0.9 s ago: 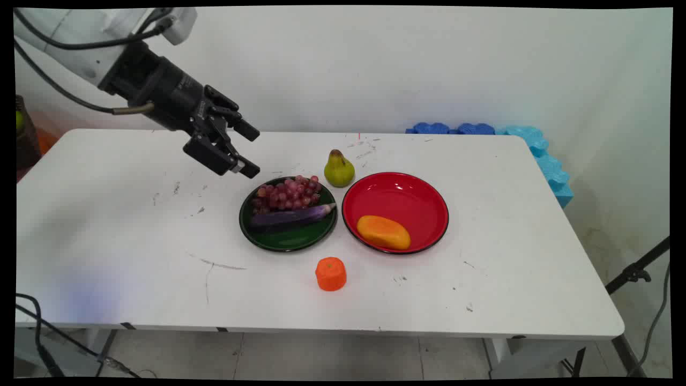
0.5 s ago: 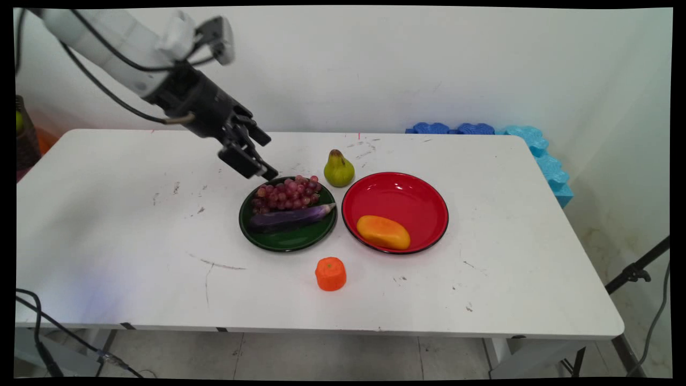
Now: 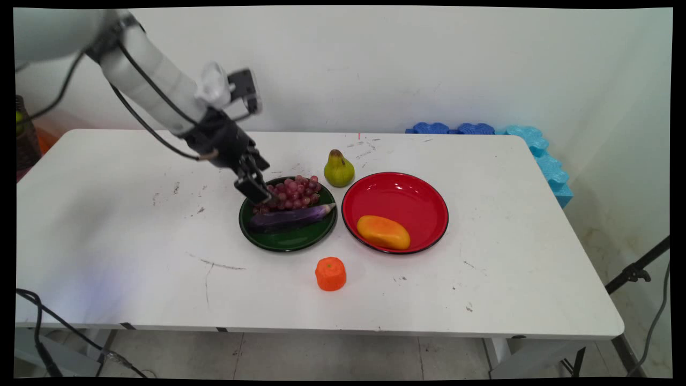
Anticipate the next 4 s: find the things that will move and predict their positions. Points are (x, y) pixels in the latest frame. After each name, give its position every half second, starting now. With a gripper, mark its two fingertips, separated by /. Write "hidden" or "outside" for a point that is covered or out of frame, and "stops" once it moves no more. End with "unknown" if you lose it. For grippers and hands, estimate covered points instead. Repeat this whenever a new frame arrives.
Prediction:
purple eggplant: (292, 217) (292, 217) (292, 217) (292, 218) (299, 219) (320, 210) (339, 236) (343, 265) (347, 295)
black robot gripper: (266, 199)/(267, 166) (273, 227)/(272, 192) (275, 237)/(277, 204) (273, 234)/(273, 214) (275, 233)/(274, 216) (296, 225)/(294, 208) (311, 251)/(308, 231) (315, 281)/(312, 260) (318, 311)/(316, 288)

